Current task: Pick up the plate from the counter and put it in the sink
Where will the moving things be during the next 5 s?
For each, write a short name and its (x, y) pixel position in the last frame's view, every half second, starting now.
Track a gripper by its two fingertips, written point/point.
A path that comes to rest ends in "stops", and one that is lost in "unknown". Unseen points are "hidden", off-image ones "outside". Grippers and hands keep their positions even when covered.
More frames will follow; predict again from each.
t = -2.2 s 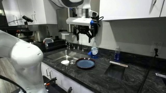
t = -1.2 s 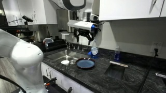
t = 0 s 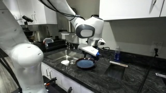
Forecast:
blue plate with dark rim: (85, 63) (85, 63) (85, 63) (85, 63) (85, 63) (85, 63) (84, 62) (80, 60) (73, 60) (68, 59) (67, 59)
gripper: (94, 63)/(86, 58) (93, 65)/(85, 60) (90, 66)/(83, 61) (91, 68)/(85, 63) (91, 70)/(87, 65) (90, 69)/(89, 67) (90, 67)/(89, 66) (85, 62)/(85, 62) (77, 62)/(77, 61) (73, 60)/(72, 59) (72, 60)/(72, 59)

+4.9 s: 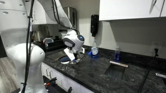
blue plate with dark rim: (67, 58) (67, 60) (67, 58) (67, 56) (66, 56) (65, 56) (63, 57) (62, 58) (62, 59) stops
gripper: (72, 60)/(72, 59) (72, 61)/(72, 60) (73, 61)/(73, 61) (71, 57)/(71, 57) (70, 57)/(70, 57) (71, 57)/(70, 57) (68, 57)/(68, 56) (67, 58)/(67, 57) (68, 58)/(67, 58) (68, 58)/(67, 57) (69, 57)/(66, 55)

